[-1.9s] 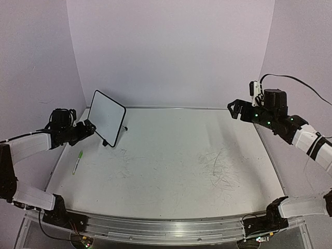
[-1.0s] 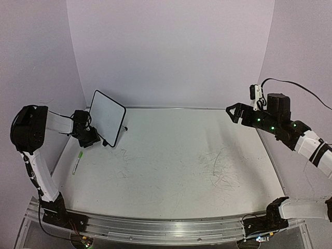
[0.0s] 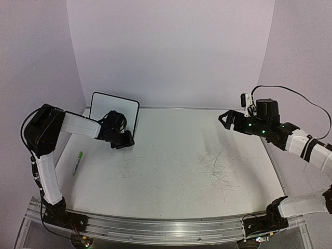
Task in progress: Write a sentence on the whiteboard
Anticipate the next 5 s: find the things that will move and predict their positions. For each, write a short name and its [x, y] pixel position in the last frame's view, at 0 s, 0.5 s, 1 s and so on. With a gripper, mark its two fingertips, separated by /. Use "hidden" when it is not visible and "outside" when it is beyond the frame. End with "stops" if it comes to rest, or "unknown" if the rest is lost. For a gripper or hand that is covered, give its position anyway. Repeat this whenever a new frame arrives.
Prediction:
black-framed whiteboard: [114, 117] [114, 117] [114, 117] [118, 117] [125, 121] [143, 128] [152, 130] stops
robot's left gripper: [127, 145]/[133, 143] [106, 143]/[116, 143] [113, 142]/[121, 144] [121, 142]/[124, 143] [132, 146]/[134, 147] [156, 156]/[158, 156] [158, 159]/[168, 160] [132, 135]/[149, 136] [117, 124]/[136, 126] [105, 117]/[124, 119] [99, 115]/[119, 118]
robot's right gripper: [219, 118]/[235, 123] [215, 120]/[230, 124] [215, 121]/[230, 126] [215, 118]/[229, 123] [213, 124]/[228, 129] [208, 130]/[224, 135] [206, 140]/[223, 145] [164, 147]/[182, 150] [152, 158]/[165, 160] [154, 156]/[164, 157] [160, 156]/[165, 157]

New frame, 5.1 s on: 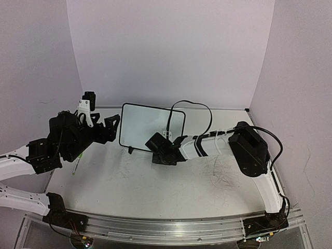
black-framed whiteboard: [152, 130] [153, 131] [173, 141] [185, 147] stops
white marker: [77, 163] [77, 163] [77, 163] [77, 163] [77, 163] [77, 163] [78, 163] [79, 163] [80, 163] [85, 153] [113, 127]
green marker cap: [80, 155] [80, 155] [80, 155] [80, 155] [80, 155] [80, 155] hidden hidden hidden hidden [108, 113]
robot's left gripper: [99, 115]/[119, 118] [98, 115]/[119, 117] [109, 110]/[130, 112] [117, 112]/[137, 114] [117, 113]/[137, 114] [99, 114]/[118, 110] [66, 140]/[82, 134] [74, 161]/[83, 160] [79, 160]/[80, 160] [81, 150]/[82, 149] [112, 112]/[112, 111]
robot's right gripper: [161, 156]/[164, 156] [166, 156]/[168, 156] [199, 165]/[201, 165] [206, 169]/[208, 169] [204, 171]/[207, 171] [199, 166]/[212, 164] [206, 150]/[219, 149] [209, 147]/[220, 144] [208, 148]/[219, 145] [213, 142]/[232, 141] [198, 139]/[216, 138]

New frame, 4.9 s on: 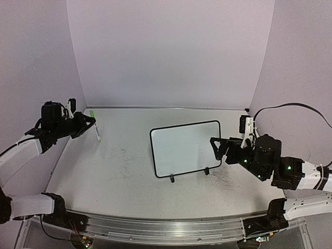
white marker: [96, 127] [152, 126] [164, 123] [171, 123] [177, 131] [184, 139] [187, 144] [188, 144] [189, 140] [196, 125] [197, 115]
green marker cap: [92, 114] [147, 108] [158, 105] [166, 105] [170, 116] [174, 127] [176, 133] [176, 133] [176, 129] [181, 115] [182, 107]
robot's left gripper: [94, 122]/[94, 121] [150, 118]/[151, 118] [167, 114]/[167, 113] [168, 113]/[169, 112] [163, 120]/[170, 120] [167, 136]/[178, 134] [169, 138]/[179, 134] [175, 136]/[180, 133] [178, 131]/[180, 130] [183, 116]/[184, 116] [184, 103]/[184, 102]
robot's right gripper: [211, 140]/[229, 140] [171, 129]/[183, 130] [167, 124]/[170, 125] [168, 127]/[169, 127] [185, 143]/[186, 142] [186, 151]/[187, 149] [187, 149]/[189, 147] [188, 149]/[189, 147] [187, 152]/[200, 142] [201, 128]/[206, 128] [199, 112]/[195, 114]

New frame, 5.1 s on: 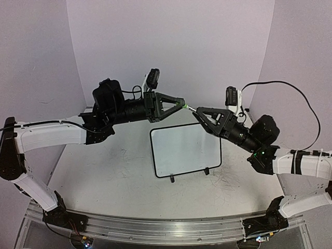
white marker: [197, 112] [198, 112] [197, 112] [210, 113] [229, 115] [237, 120] [236, 123] [241, 122] [241, 122] [239, 123] [236, 124]
green marker cap: [182, 105] [183, 105] [182, 105] [159, 99] [128, 90] [114, 121] hidden hidden hidden hidden hidden
robot's left gripper: [184, 103]/[184, 102] [184, 103]/[185, 102] [183, 103]/[183, 103] [182, 104]/[183, 103] [128, 82]/[129, 81] [116, 122]/[118, 121] [119, 160]/[120, 160] [115, 160]/[117, 160] [116, 161]/[118, 161] [115, 160]/[119, 160] [112, 154]/[121, 154]
robot's right gripper: [198, 109]/[194, 111] [194, 109]/[193, 109] [193, 108]/[192, 109] [193, 108]/[193, 108] [222, 116]/[222, 117] [236, 119]/[237, 119] [236, 122]/[236, 122] [240, 120]/[241, 120] [239, 121]/[240, 121] [237, 122]/[238, 122] [235, 123]/[235, 123]

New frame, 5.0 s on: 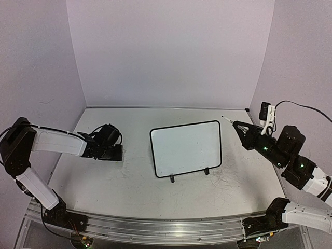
white marker: [236, 125] [238, 125] [240, 125] [229, 130] [222, 131] [214, 130] [195, 133] [196, 136] [188, 142] [177, 148] [170, 148]
robot's left gripper: [112, 154]/[122, 154] [111, 142]/[126, 141] [124, 133]/[138, 134] [136, 131]/[149, 132] [142, 134]/[152, 136] [143, 135]/[153, 139] [143, 135]/[152, 139] [144, 137]/[152, 140] [151, 139]/[155, 139] [154, 142]/[157, 142] [155, 141]/[156, 141]
robot's right gripper: [235, 123]/[236, 123] [235, 124]/[236, 125] [238, 124]/[239, 124] [228, 129]/[229, 129] [220, 130]/[221, 130] [214, 127]/[214, 127] [193, 132]/[194, 132] [195, 135]/[196, 135] [186, 140]/[187, 140] [174, 149]/[176, 149] [168, 146]/[170, 146]

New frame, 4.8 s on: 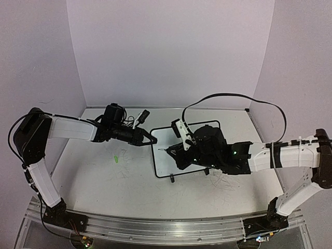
white marker: [170, 151] [170, 144] [169, 145] [168, 146] [168, 146] [168, 146] [168, 146] [168, 147] [168, 151] [169, 156] [170, 157]
robot's right gripper: [168, 150]/[169, 149] [167, 144]/[169, 143] [165, 143]/[167, 143] [164, 146]/[166, 145] [165, 146]/[166, 145] [165, 146]/[166, 145] [165, 146]/[166, 145] [165, 147]/[166, 146] [165, 151]/[166, 150] [165, 156]/[167, 155] [167, 157]/[168, 156]

